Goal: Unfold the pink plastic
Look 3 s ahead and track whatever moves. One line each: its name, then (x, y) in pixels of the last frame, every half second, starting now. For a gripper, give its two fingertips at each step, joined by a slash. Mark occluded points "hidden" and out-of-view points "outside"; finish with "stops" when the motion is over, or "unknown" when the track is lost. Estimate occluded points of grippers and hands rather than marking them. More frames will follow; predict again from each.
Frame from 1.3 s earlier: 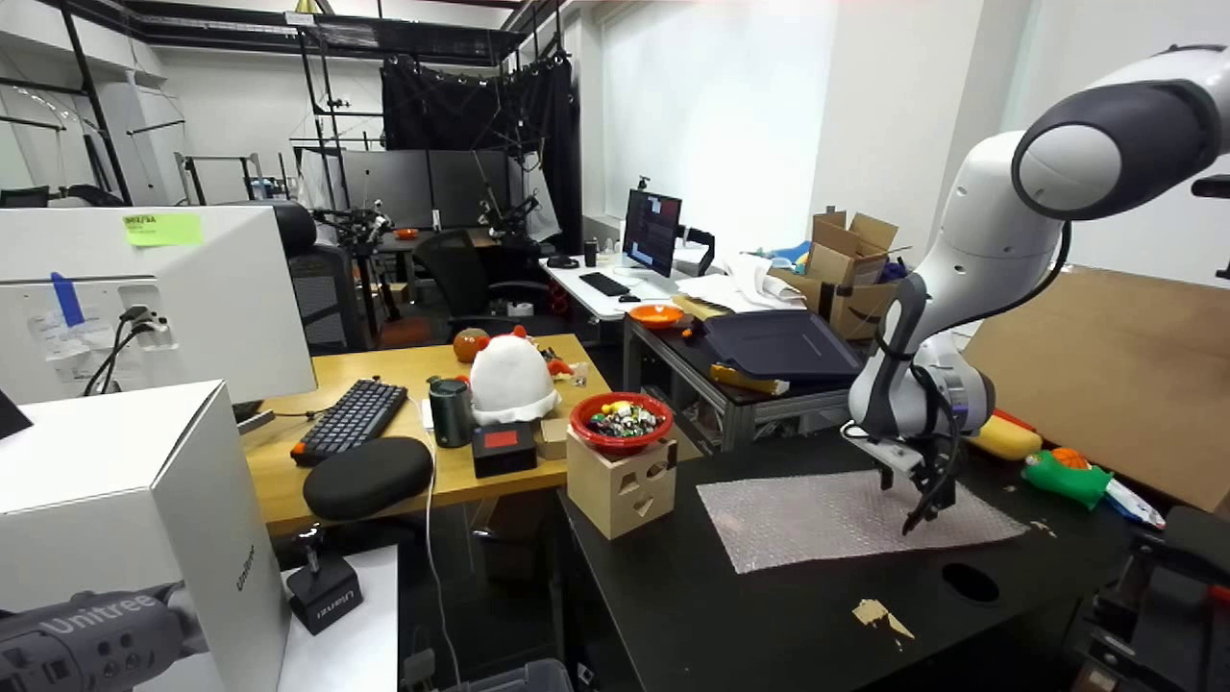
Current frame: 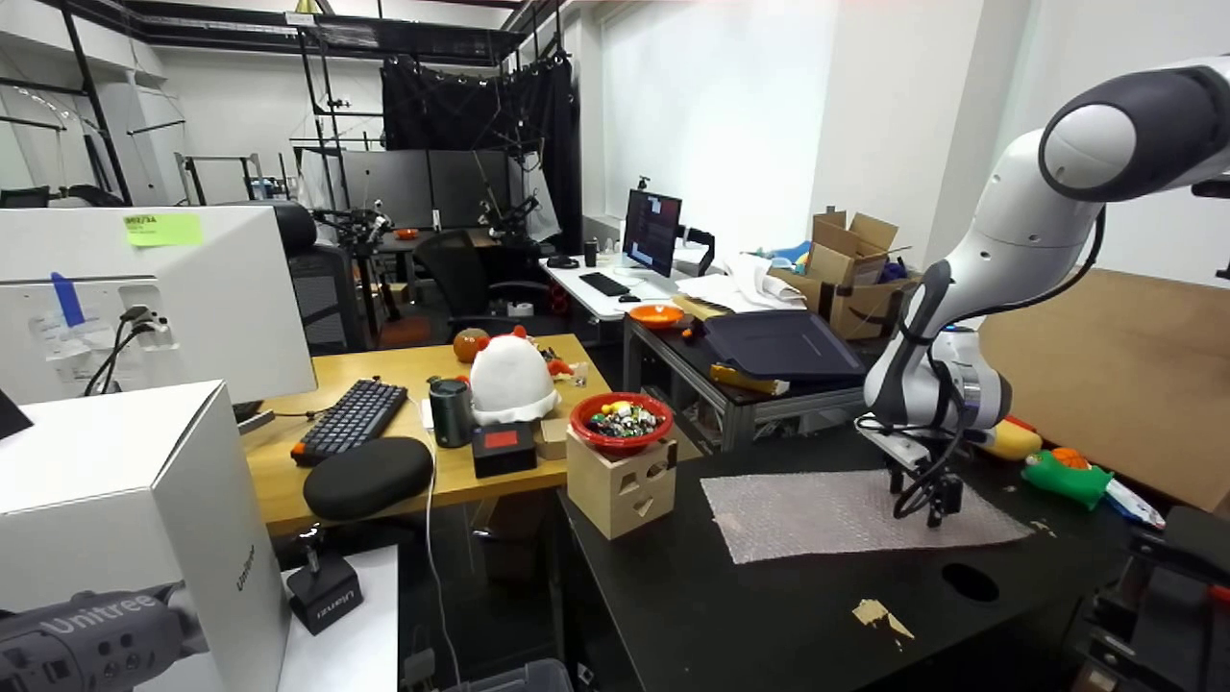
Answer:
gripper: (933, 522)/(897, 492) (935, 516)/(896, 488) (945, 509)/(902, 484) (930, 477)/(881, 454) (904, 428)/(849, 415) (894, 414)/(837, 412) (964, 396)/(921, 411)

